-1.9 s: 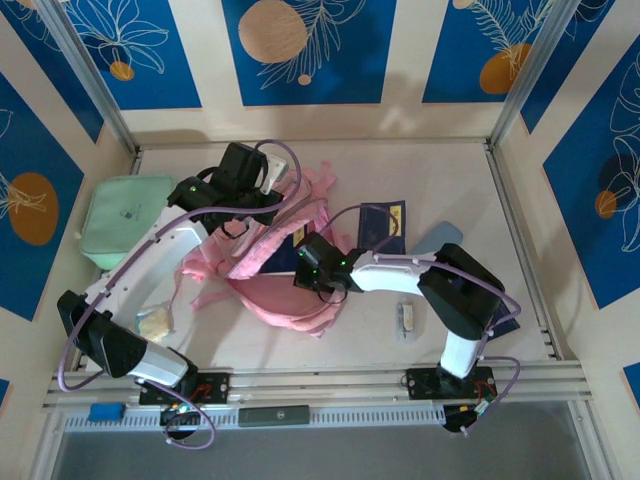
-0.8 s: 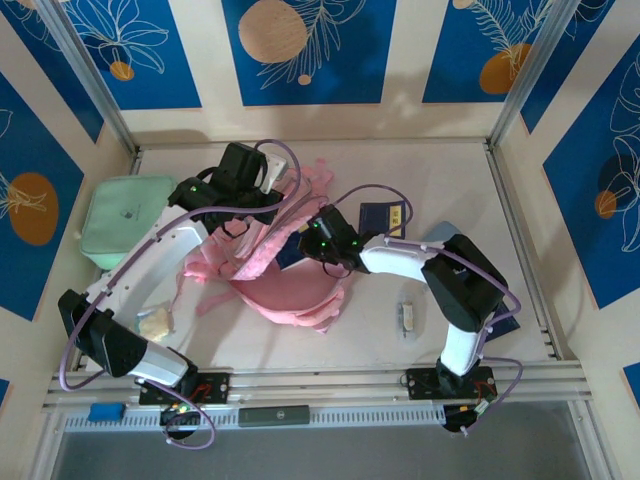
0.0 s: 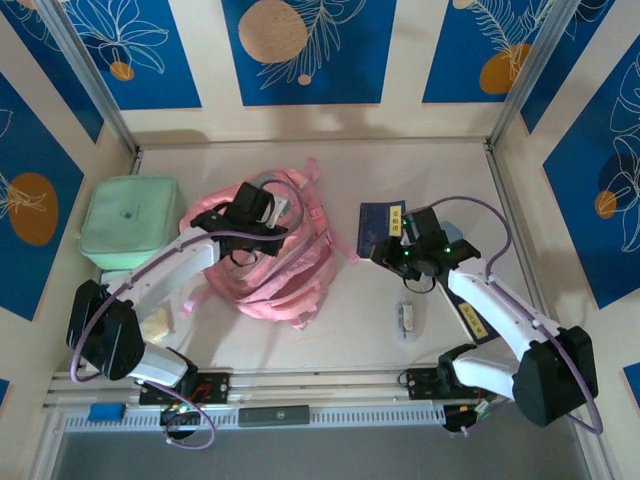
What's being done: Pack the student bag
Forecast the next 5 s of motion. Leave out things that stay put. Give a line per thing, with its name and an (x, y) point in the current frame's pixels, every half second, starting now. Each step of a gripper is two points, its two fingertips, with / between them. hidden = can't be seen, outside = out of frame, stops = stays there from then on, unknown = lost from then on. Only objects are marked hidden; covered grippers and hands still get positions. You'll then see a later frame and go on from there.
navy book with yellow label: (382, 232) (382, 232) (382, 232) (382, 232) (381, 232) (380, 231) (379, 229) (378, 228) (380, 225) (355, 231) (323, 240)
blue pencil case: (435, 245) (435, 245) (435, 245) (435, 245) (435, 245) (435, 243) (438, 236) (438, 234) (440, 230) stops
robot's left gripper: (278, 238)/(279, 239) (281, 256)/(295, 258) (317, 261)/(333, 263) (353, 251)/(368, 250) (362, 250)/(367, 250) (360, 250)/(361, 250) (360, 250)/(361, 250) (361, 250)/(361, 250) (349, 242)/(361, 241) (305, 235)/(324, 235) (253, 257)/(277, 254)
robot's right gripper: (377, 257)/(389, 263) (398, 264)/(414, 275) (399, 245)/(417, 258) (393, 240)/(410, 252) (390, 243)/(407, 255) (385, 239)/(402, 251) (387, 234)/(396, 240) (391, 238)/(392, 238) (390, 230)/(390, 230) (375, 228)/(375, 228) (327, 248)/(327, 248)

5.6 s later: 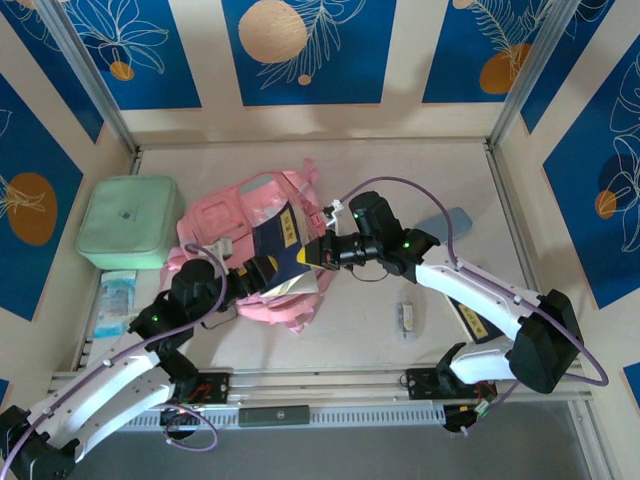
navy book with yellow label: (285, 250) (288, 250) (289, 244) (288, 233) (295, 224) (301, 215) (298, 216) (308, 219) (341, 226) (370, 235) (371, 237)
robot's left gripper: (256, 271)/(274, 261) (261, 269)/(272, 261) (267, 257)/(274, 250) (270, 251)/(273, 247) (273, 246)/(274, 245) (285, 230)/(286, 229) (281, 231)/(282, 230) (283, 237)/(284, 235) (269, 242)/(286, 242) (285, 246)/(303, 253) (301, 242)/(312, 248)
robot's right gripper: (301, 257)/(301, 257) (305, 257)/(305, 257) (314, 256)/(314, 256) (314, 249)/(314, 249) (316, 251)/(326, 256) (317, 233)/(328, 248) (317, 230)/(321, 241) (322, 241)/(323, 242) (366, 237)/(367, 239) (386, 250)/(387, 251) (387, 254)/(388, 256)

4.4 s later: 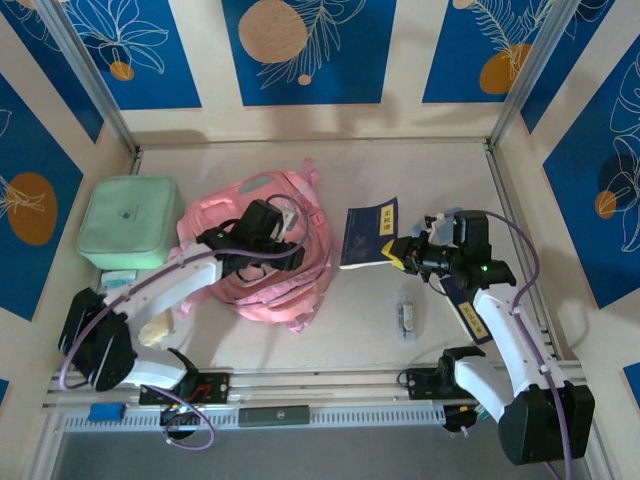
pink backpack: (256, 246) (256, 246) (256, 246) (260, 248) (263, 250) (264, 251) (267, 249) (269, 248) (282, 249) stops
navy book with yellow label: (370, 235) (371, 237) (373, 237) (372, 241) (367, 252) (360, 259) (357, 260) (353, 261) (322, 263) (309, 244) (305, 237)
robot's left gripper: (280, 249)/(299, 255) (300, 240)/(315, 247) (305, 243)/(307, 244) (304, 238)/(304, 238) (298, 198)/(299, 199) (301, 241)/(319, 254) (297, 253)/(307, 260) (299, 227)/(299, 228) (304, 204)/(305, 205) stops
robot's right gripper: (384, 250)/(385, 252) (387, 253)/(387, 254) (388, 253)/(389, 255) (389, 256)/(389, 257) (376, 278)/(377, 279) (379, 273)/(380, 274) (381, 273)/(382, 274) (377, 272)/(378, 274) (336, 276)/(338, 277) (318, 247)/(324, 251) (333, 257)/(342, 261)

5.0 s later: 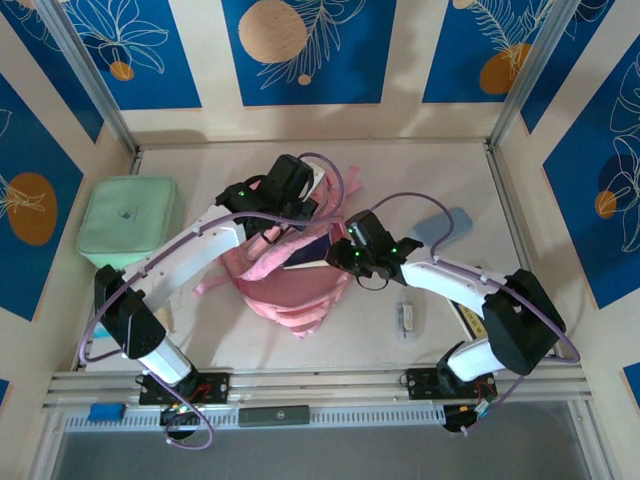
navy book with yellow label: (479, 304) (479, 304) (479, 304) (479, 304) (479, 304) (479, 304) (475, 297) (449, 265) (421, 243) stops
blue pencil case: (441, 229) (441, 229) (441, 229) (441, 229) (441, 229) (441, 229) (440, 228) (426, 218) (398, 200) stops
robot's left gripper: (301, 201)/(302, 202) (301, 203)/(302, 204) (304, 218)/(309, 220) (320, 259)/(336, 266) (335, 274)/(353, 282) (342, 283)/(363, 293) (348, 285)/(371, 294) (351, 278)/(376, 287) (349, 276)/(375, 285) (376, 243)/(403, 247) (379, 242)/(405, 242)
robot's right gripper: (333, 257)/(342, 261) (329, 259)/(329, 259) (343, 261)/(350, 263) (415, 272)/(434, 288) (473, 278)/(493, 311) (503, 302)/(510, 339) (496, 301)/(502, 336) (464, 252)/(484, 280) (429, 218)/(454, 241) (442, 232)/(463, 261) (444, 239)/(461, 269)

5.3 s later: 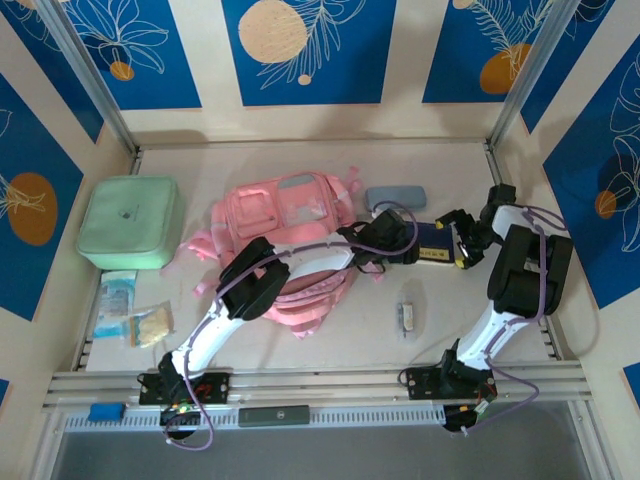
navy book with yellow label: (419, 243) (418, 248) (418, 249) (418, 249) (419, 252) (419, 255) (417, 254) (416, 253) (415, 252) (415, 249) (393, 245)
small clear stationery case: (405, 319) (408, 329) stops
robot's left gripper: (387, 253)/(413, 254) (415, 293)/(442, 299) (383, 252)/(412, 257) (384, 242)/(410, 244) (397, 265)/(419, 268) (382, 251)/(399, 251) (389, 258)/(401, 258) (389, 258)/(400, 258) (389, 258)/(400, 258) (388, 258)/(401, 258) (347, 217)/(366, 216)
robot's right gripper: (440, 230)/(456, 259) (438, 207)/(458, 233) (443, 235)/(462, 265) (427, 244)/(447, 273) (437, 240)/(454, 269) (432, 245)/(447, 271) (423, 252)/(441, 276) (418, 244)/(437, 268) (425, 243)/(433, 254) (429, 250)/(429, 250) (418, 230)/(418, 230)

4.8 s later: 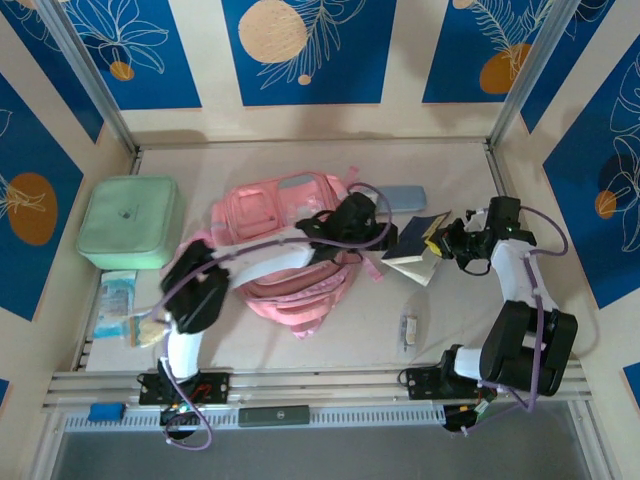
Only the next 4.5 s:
navy book with yellow label: (415, 247) (359, 242) (308, 249) (306, 251) (304, 247) (317, 240) (318, 238) (332, 227) (339, 230) (346, 233)
robot's left gripper: (376, 234)/(393, 235) (297, 236)/(318, 234) (276, 251)/(293, 244) (277, 246)/(286, 240) (296, 241)/(300, 237) (297, 241)/(303, 237) (306, 236)/(307, 234) (320, 224)/(321, 223) (314, 232)/(316, 231) (299, 241)/(313, 239)
robot's right gripper: (428, 243)/(428, 243) (381, 233)/(382, 233) (329, 252)/(329, 252) (329, 254)/(329, 254) (331, 253)/(331, 253) (344, 250)/(344, 250) (344, 251)/(351, 256) (335, 245)/(342, 256) (341, 252)/(342, 253) (359, 251)/(360, 252)

